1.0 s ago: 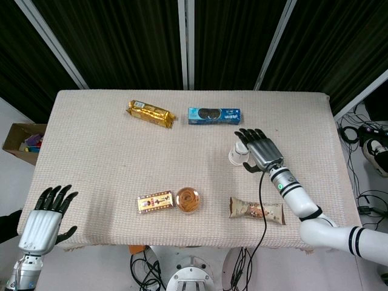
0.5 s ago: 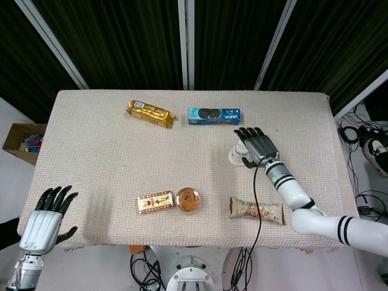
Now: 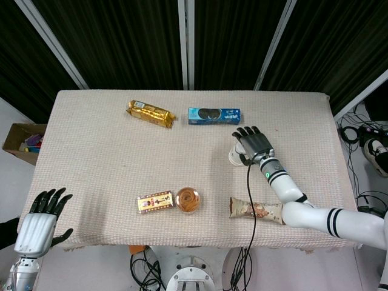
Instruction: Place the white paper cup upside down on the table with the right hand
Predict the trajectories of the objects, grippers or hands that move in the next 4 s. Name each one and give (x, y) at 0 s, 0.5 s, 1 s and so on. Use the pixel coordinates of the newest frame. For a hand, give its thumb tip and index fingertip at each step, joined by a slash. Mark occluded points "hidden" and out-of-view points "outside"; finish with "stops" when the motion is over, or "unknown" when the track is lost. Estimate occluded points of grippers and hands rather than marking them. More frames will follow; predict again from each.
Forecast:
white paper cup: (239, 153) (239, 153) (240, 151) (238, 141) (220, 148) (219, 153) stops
left robot hand: (72, 230)/(72, 195) (72, 230)/(71, 196) (71, 230)/(70, 196) (72, 230)/(71, 196) (69, 233)/(67, 199) (68, 234)/(67, 200) (69, 233)/(67, 199) (67, 229)/(65, 195) (66, 228)/(62, 194)
right robot hand: (241, 155)/(233, 135) (242, 155)/(235, 138) (246, 152)/(239, 137) (244, 144)/(236, 127) (225, 151)/(217, 136) (222, 156)/(214, 142) (235, 160)/(227, 134) (286, 172)/(283, 140) (333, 204)/(338, 170)

